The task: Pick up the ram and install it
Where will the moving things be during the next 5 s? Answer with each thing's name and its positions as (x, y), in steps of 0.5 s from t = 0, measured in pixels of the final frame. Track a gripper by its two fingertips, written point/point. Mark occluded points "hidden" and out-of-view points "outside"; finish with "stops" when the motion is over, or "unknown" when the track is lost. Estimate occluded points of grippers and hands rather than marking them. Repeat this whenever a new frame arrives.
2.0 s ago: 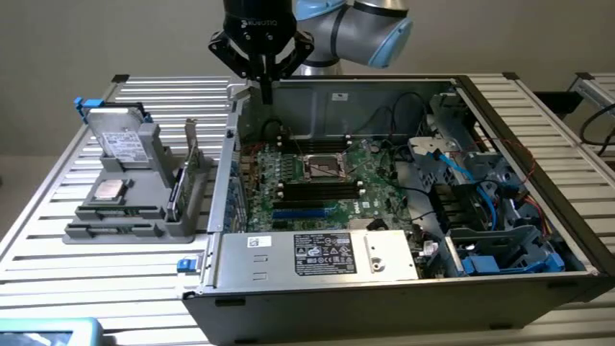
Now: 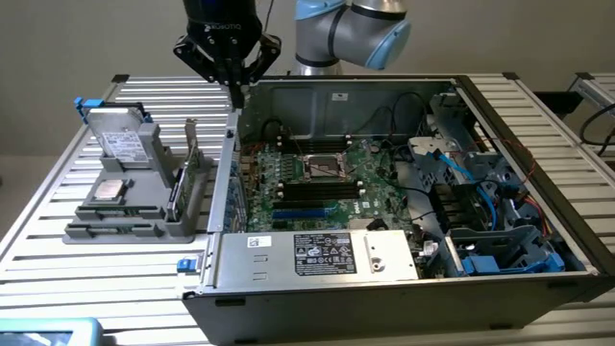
gripper: (239, 105)/(239, 105) (224, 108)/(224, 108) (211, 111)/(210, 111) (199, 118)/(199, 118) (187, 125)/(186, 125) (170, 129)/(170, 129) (155, 133)/(155, 133) (145, 139)/(145, 139) (132, 143)/(132, 143) (123, 146)/(122, 146) (115, 148)/(114, 148)

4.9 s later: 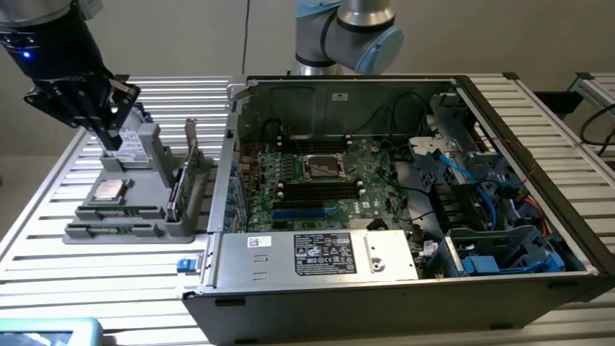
gripper: (116, 147)/(115, 147) (109, 149)/(109, 149) (106, 151)/(105, 151) stops

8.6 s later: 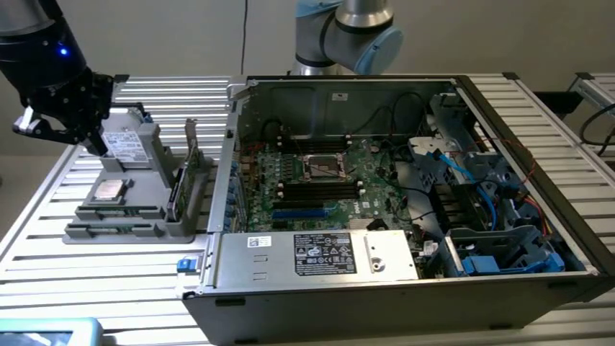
gripper: (99, 153)/(99, 154) (99, 154)/(99, 154) (99, 154)/(98, 154) (98, 154)/(98, 154) (98, 154)/(98, 154) (98, 154)/(98, 155) (98, 154)/(97, 155) (100, 150)/(94, 162) (100, 154)/(93, 167) (96, 159)/(89, 172) (94, 163)/(87, 177)

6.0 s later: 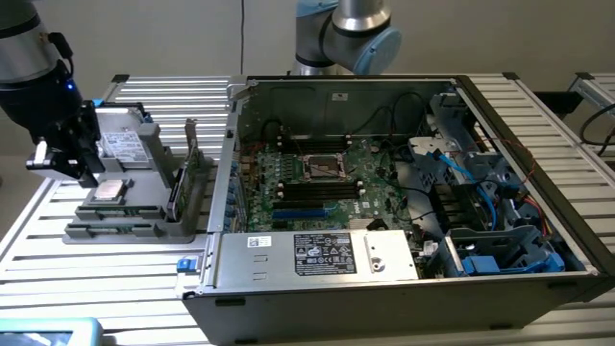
gripper: (98, 174)/(91, 187) (100, 181)/(93, 195) (104, 187)/(98, 201) (108, 191)/(102, 205) (111, 195)/(105, 208) (113, 198)/(108, 212) (115, 203)/(109, 217) (117, 207)/(112, 221) (119, 211)/(114, 225) (120, 214)/(116, 228) (122, 217)/(117, 231)

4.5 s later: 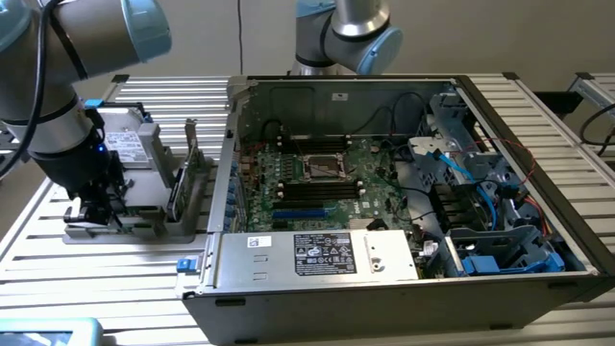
green RAM stick: (114, 229) (114, 229) (114, 228) (113, 225) (112, 223) (109, 218) (103, 212) (97, 205) (91, 198) (93, 192) (94, 186)
gripper: (120, 214)/(116, 228) (122, 217)/(117, 231) (123, 219)/(118, 233) (124, 221)/(119, 234) (120, 224)/(119, 227) (114, 217)/(113, 219) (108, 209)/(107, 211) (103, 202)/(102, 204) (102, 199)/(101, 201) (103, 193)/(102, 195) (106, 186)/(105, 188)

